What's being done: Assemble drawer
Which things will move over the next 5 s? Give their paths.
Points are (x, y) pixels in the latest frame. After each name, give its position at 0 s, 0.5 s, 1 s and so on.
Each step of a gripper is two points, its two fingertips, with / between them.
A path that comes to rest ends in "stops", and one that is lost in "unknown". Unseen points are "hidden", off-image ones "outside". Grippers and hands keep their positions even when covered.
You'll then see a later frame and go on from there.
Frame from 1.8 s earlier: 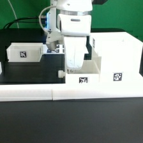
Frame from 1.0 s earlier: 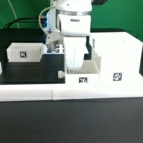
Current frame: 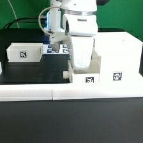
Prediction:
white drawer with knob: (86, 73) (86, 73) (86, 73) (86, 73) (86, 73) (86, 73) (86, 73) (89, 72) (89, 73) (89, 73) (94, 73)
gripper: (74, 72)/(74, 71) (76, 72)/(76, 71) (77, 70)/(75, 64) (75, 59)/(73, 50) (65, 57)/(63, 49) (57, 64)/(55, 55) (60, 74)/(58, 63) (64, 76)/(64, 64) (63, 76)/(64, 64) (65, 78)/(62, 65) (71, 78)/(69, 65)

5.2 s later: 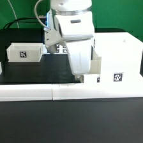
white drawer with knob: (97, 73) (103, 73) (103, 73) (105, 73) (107, 73) stops
gripper: (77, 78)/(73, 65) (73, 76)/(69, 63) (71, 76)/(68, 63) (82, 74)/(79, 61) (72, 76)/(71, 63) (63, 68)/(64, 59) (52, 61)/(57, 54) (46, 57)/(57, 51) (32, 46)/(50, 44) (31, 46)/(52, 45) (30, 44)/(50, 43)

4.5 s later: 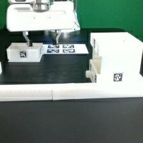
white drawer with knob: (25, 52) (25, 52) (25, 52) (25, 52) (25, 52) (26, 52) (28, 53) (35, 49) (43, 45) (47, 46) (51, 48)
gripper: (31, 46)/(52, 45) (30, 44)/(50, 43) (30, 46)/(49, 45) (31, 50)/(49, 48) (33, 53)/(52, 52) (38, 53)/(49, 52) (43, 53)/(44, 53) (46, 52)/(47, 51) (57, 43)/(59, 43) (59, 46)/(60, 45) (59, 47)/(61, 47)

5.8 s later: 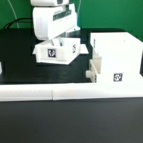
white drawer with knob: (58, 50) (62, 53) (65, 55) (69, 57) (71, 57) (72, 57) (74, 58) (74, 58) (76, 58) (77, 58) (78, 59)
gripper: (58, 48)/(59, 48) (58, 50)/(58, 49) (60, 53)/(60, 52) (60, 53)/(60, 53) (60, 54)/(60, 53) (61, 53)/(61, 52) (63, 54)/(63, 53) (64, 55)/(63, 54) (65, 55)/(65, 54) (66, 55)/(66, 54) (67, 55)/(67, 54)

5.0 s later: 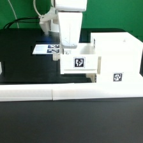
white drawer with knob: (78, 59) (79, 59) (82, 59) (82, 59) (81, 60) (82, 60) (86, 60) (88, 59) (89, 59) stops
gripper: (67, 55)/(67, 54) (67, 55)/(67, 55) (70, 56)/(70, 55) (70, 56)/(70, 55) (69, 56)/(69, 55) (72, 56)/(72, 55) (74, 56)/(73, 55) (79, 56)/(79, 55) (78, 58)/(77, 53) (79, 56)/(76, 48) (76, 43)/(75, 36)

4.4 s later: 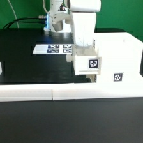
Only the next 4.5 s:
white drawer with knob: (90, 59) (90, 60) (90, 60) (90, 60) (90, 60) (90, 60) (90, 60) (96, 60) (103, 59) (109, 59)
gripper: (79, 57)/(77, 50) (77, 47)/(75, 40) (65, 39)/(63, 32) (61, 42)/(59, 34) (59, 48)/(55, 39) (51, 49)/(48, 40) (45, 51)/(43, 41) (54, 57)/(51, 46) (71, 61)/(67, 49) (83, 61)/(80, 49)

